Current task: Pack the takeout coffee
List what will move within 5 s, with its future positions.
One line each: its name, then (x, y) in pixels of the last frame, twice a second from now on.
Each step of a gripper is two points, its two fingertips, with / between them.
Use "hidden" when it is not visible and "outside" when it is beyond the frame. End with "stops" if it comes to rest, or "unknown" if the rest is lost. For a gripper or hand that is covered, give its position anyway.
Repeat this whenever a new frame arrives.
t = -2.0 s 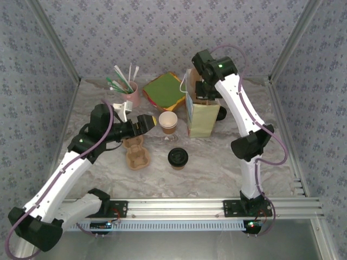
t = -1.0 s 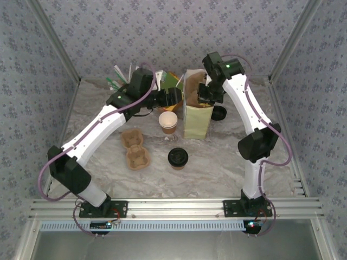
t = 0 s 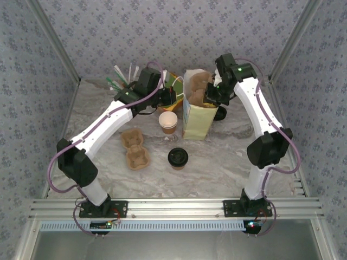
pale green paper bag: (199, 106) (200, 106) (201, 106) (202, 106) (203, 106) (203, 106) (202, 107) (202, 108) (204, 109) stops
brown pulp cup carrier: (200, 90) (201, 90) (202, 90) (203, 91) (204, 91) (204, 92) (203, 93) (202, 95) (203, 104) (205, 110) (205, 110)
robot's left gripper: (175, 97)/(175, 97) (176, 99)/(177, 99) (178, 101)/(178, 101) (183, 102)/(183, 102) (183, 103)/(183, 103) (182, 103)/(182, 103) (181, 103)/(182, 103) stops
robot's right gripper: (205, 104)/(206, 104) (205, 104)/(207, 105) (206, 104)/(207, 105) (207, 104)/(209, 105) (208, 105)/(210, 106) (205, 105)/(206, 106) (207, 107)/(209, 108) (205, 106)/(209, 108) (206, 106)/(214, 110) stops

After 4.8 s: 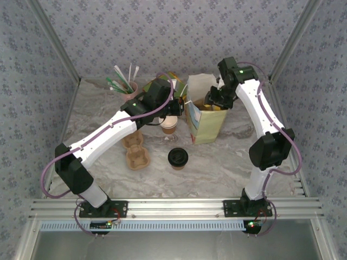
robot's right gripper: (207, 106)/(214, 109) (206, 106)/(213, 109) (206, 106)/(213, 109) (205, 104)/(213, 106) (201, 103)/(209, 103) (200, 104)/(204, 104) (202, 113)/(204, 113) (204, 116)/(206, 116) (199, 109)/(200, 109) (203, 113)/(203, 113) (211, 115)/(211, 115)

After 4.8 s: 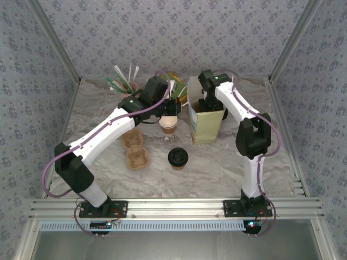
robot's right gripper: (208, 115)/(208, 115) (213, 115)/(213, 115) (212, 115)/(212, 115) (212, 115)/(212, 115) (215, 114)/(215, 114) (215, 114)/(215, 114) (215, 114)/(215, 114) (212, 110)/(212, 110) (212, 111)/(212, 111) (211, 109)/(211, 109) (215, 109)/(215, 109)

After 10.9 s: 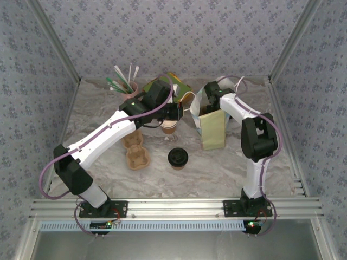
robot's left gripper: (181, 112)/(181, 112) (181, 112)/(181, 112) (181, 112)/(181, 112) (181, 112)/(181, 112) (181, 112)/(181, 112) (181, 112)/(181, 112) (181, 112)/(181, 112) (181, 112)/(181, 112) (181, 112)/(181, 112) (184, 113)/(184, 113) (189, 112)/(193, 112)
robot's right gripper: (217, 118)/(217, 118) (217, 119)/(217, 119) (217, 119)/(217, 119) (217, 119)/(217, 119) (216, 118)/(216, 118) (216, 118)/(216, 118) (216, 118)/(216, 118) (216, 117)/(216, 117) (215, 115)/(215, 115) (213, 108)/(213, 108) (215, 104)/(215, 104)

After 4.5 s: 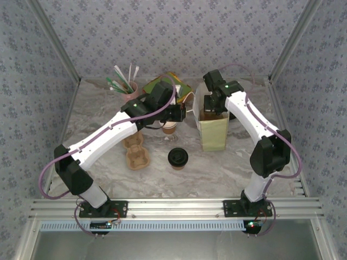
robot's left gripper: (184, 113)/(184, 113) (189, 112)/(193, 112) (185, 109)/(197, 109) (177, 105)/(194, 106) (153, 105)/(174, 105) (137, 121)/(157, 120) (123, 139)/(143, 136) (116, 153)/(135, 148) (116, 156)/(135, 150) stops
robot's right gripper: (213, 108)/(213, 108) (215, 104)/(215, 104) (217, 103)/(217, 103) (222, 100)/(223, 101) (222, 108)/(224, 108) (201, 125)/(205, 124) (175, 141)/(192, 138) (169, 153)/(191, 149) (171, 160)/(187, 157) stops

